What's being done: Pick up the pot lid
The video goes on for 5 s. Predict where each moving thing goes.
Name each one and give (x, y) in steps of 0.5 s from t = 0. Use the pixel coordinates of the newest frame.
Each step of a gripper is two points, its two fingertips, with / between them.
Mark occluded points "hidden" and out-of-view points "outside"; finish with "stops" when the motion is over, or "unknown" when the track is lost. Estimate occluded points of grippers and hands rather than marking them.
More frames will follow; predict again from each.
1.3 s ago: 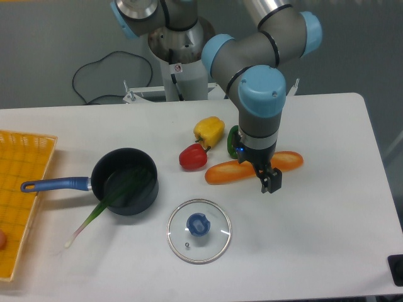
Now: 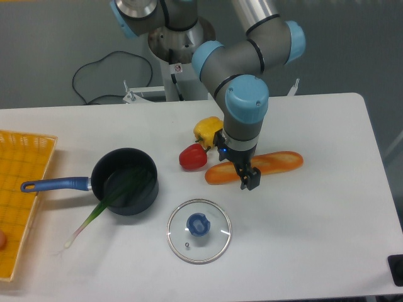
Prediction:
glass pot lid with blue knob: (199, 231) (199, 231) (199, 231) (199, 231) (199, 231) (199, 231) (199, 231) (198, 230) (198, 230) (200, 227) (204, 220)
gripper: (244, 186)/(224, 159) (242, 199)/(220, 174) (230, 213)/(210, 187) (223, 222)/(203, 195) (216, 239)/(193, 214) (211, 238)/(187, 214) (210, 237)/(187, 212) (209, 236)/(189, 214) (205, 232)/(194, 219) (204, 230)/(195, 220) (211, 223)/(202, 214)

